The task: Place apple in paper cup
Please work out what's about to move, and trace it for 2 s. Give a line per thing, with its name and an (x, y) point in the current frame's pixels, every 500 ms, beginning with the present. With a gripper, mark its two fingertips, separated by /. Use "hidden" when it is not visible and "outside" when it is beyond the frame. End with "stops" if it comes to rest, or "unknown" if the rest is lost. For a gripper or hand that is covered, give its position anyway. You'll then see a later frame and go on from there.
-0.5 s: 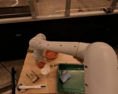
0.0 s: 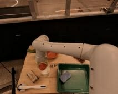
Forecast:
red apple: (43, 66) (44, 67) (44, 67) (45, 68) (45, 70)
robot's right gripper: (44, 68)/(39, 69) (49, 67)/(36, 69) (50, 67)/(36, 69) stops

